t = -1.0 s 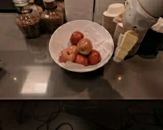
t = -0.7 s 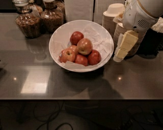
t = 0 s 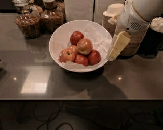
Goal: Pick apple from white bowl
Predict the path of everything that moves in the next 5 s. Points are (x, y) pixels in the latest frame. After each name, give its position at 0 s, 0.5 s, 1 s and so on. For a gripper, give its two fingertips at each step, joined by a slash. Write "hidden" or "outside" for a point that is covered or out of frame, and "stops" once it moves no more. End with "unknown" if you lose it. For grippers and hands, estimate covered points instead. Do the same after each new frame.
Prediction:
red-yellow apple: (85, 46) (85, 46) (85, 46) (85, 46) (84, 46) (84, 46) (84, 46) (84, 45) (83, 45) (84, 43) (87, 38)
robot gripper: (110, 60)/(109, 22) (100, 56)/(101, 22) (91, 57)/(92, 24) (87, 58)/(88, 27) (87, 60)/(89, 30) (87, 60)/(88, 33) (85, 57)/(85, 38) (83, 55)/(83, 41) (83, 54)/(82, 42) (84, 52)/(83, 39) (88, 48)/(86, 34)

